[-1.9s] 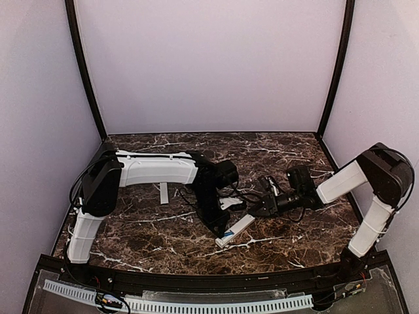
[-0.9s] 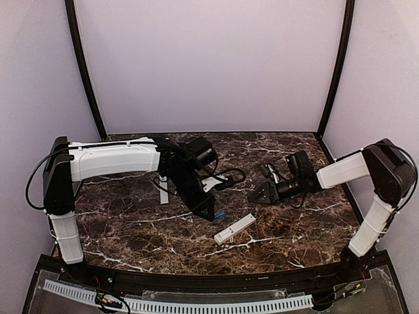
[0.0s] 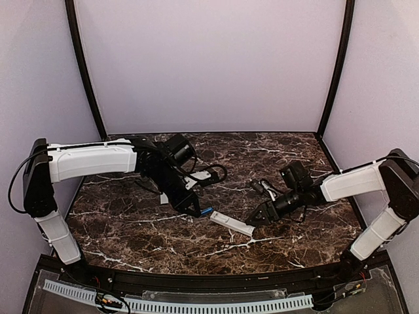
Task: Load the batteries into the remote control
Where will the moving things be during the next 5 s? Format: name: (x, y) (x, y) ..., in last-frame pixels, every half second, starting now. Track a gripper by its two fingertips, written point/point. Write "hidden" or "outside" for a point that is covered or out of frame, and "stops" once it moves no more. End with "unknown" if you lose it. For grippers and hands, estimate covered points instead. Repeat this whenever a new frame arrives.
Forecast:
white remote control: (232, 224) (231, 224) (229, 225) (227, 226) (220, 230) (213, 235) (213, 238) (212, 241) stops
blue battery: (206, 211) (203, 210) (196, 212) (190, 217) (189, 228) (187, 237) (189, 236) (191, 236) (194, 237) stops
robot's left gripper: (198, 214)/(199, 215) (194, 211)/(195, 213) (184, 212)/(184, 214) (183, 215)/(183, 218) (180, 223)/(180, 226) (180, 235)/(179, 237) (181, 232)/(180, 234) (182, 231)/(182, 234) (188, 231)/(187, 233) (190, 236)/(189, 238) (188, 235)/(187, 237)
robot's right gripper: (247, 223)/(252, 220) (242, 233)/(250, 225) (235, 235)/(241, 226) (232, 238)/(239, 227) (223, 238)/(226, 232) (220, 243)/(222, 236) (223, 257)/(226, 237) (225, 253)/(229, 236) (224, 249)/(227, 237) (223, 247)/(224, 240) (222, 248)/(223, 241)

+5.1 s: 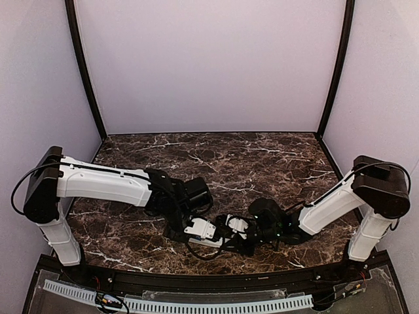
robot's left gripper: (188, 233)/(188, 236) (189, 231)/(188, 234) (188, 234)/(187, 236) (188, 237)/(187, 239) (189, 238)/(188, 240) (189, 239)/(189, 241) (190, 240)/(189, 242) (193, 241)/(191, 246) (201, 242)/(197, 250) (194, 231)/(192, 241) (184, 231)/(183, 237)

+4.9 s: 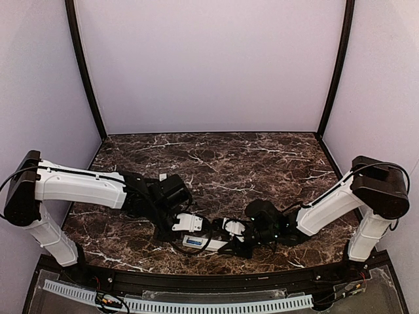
white remote control: (206, 244) (205, 244) (205, 244) (205, 244) (205, 244) (202, 239) stops
blue battery: (194, 242) (193, 242) (193, 242) (193, 242) (193, 242) (190, 237) (190, 233) stops
robot's left gripper: (182, 232)/(181, 239) (186, 231)/(185, 237) (186, 233)/(186, 238) (185, 217)/(184, 228) (170, 206)/(176, 211) (178, 222)/(181, 224) (182, 223)/(186, 224) stops
robot's right gripper: (219, 252)/(220, 245) (218, 252)/(220, 245) (218, 252)/(220, 245) (218, 252)/(219, 245) (218, 251)/(219, 244) (214, 247)/(217, 240) stops

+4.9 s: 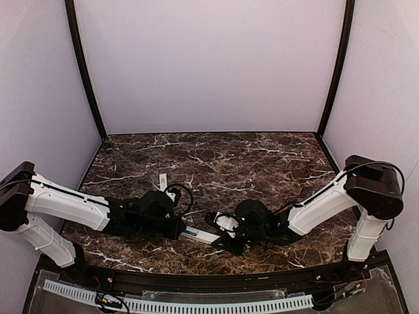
blue battery: (190, 233) (190, 233) (190, 233) (190, 233) (190, 233) (190, 233) (190, 233) (193, 232) (194, 234) (196, 238) (199, 241)
robot's left gripper: (182, 226)/(185, 227) (182, 227)/(186, 228) (185, 227)/(186, 227) (191, 232)/(192, 232) (183, 221)/(185, 221) (192, 226)/(194, 227) (195, 231)/(196, 232) (189, 207)/(198, 211) (185, 187)/(193, 191) (186, 194)/(192, 199) (187, 193)/(190, 196)
robot's right gripper: (213, 244)/(216, 237) (213, 244)/(216, 237) (213, 244)/(216, 237) (213, 244)/(216, 237) (213, 244)/(216, 237) (213, 244)/(216, 237) (213, 244)/(216, 237) (218, 247)/(224, 233) (223, 246)/(234, 226) (228, 237)/(240, 219) (224, 227)/(236, 211)

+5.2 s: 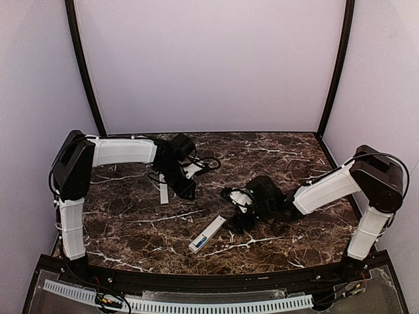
dark battery: (191, 203) (191, 203) (191, 203) (186, 201) (183, 203) (194, 226) (199, 234) (198, 239) stops
robot's left gripper: (189, 196)/(193, 199) (191, 195)/(196, 200) (190, 202)/(193, 204) (193, 202)/(195, 204) (185, 197)/(186, 198) (199, 221)/(200, 222) (203, 230)/(204, 231) (200, 235)/(202, 237) (199, 235)/(201, 237) (197, 235)/(202, 239) (204, 221)/(210, 226)
robot's right gripper: (224, 226)/(236, 210) (231, 224)/(243, 207) (233, 225)/(245, 209) (234, 226)/(246, 210) (229, 221)/(241, 207) (221, 218)/(233, 207) (221, 220)/(233, 209) stops

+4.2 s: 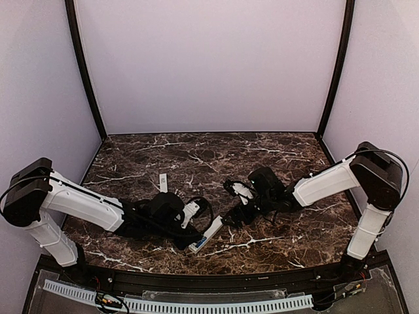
robot's left gripper: (199, 235)/(202, 238) (197, 233)/(202, 237) (206, 220)/(212, 225) (201, 224)/(206, 229) (198, 226)/(204, 231) (194, 228)/(199, 232) (200, 221)/(203, 224) (201, 231)/(204, 233) (202, 233)/(204, 235) (204, 235)/(205, 235) (204, 238)/(205, 238)

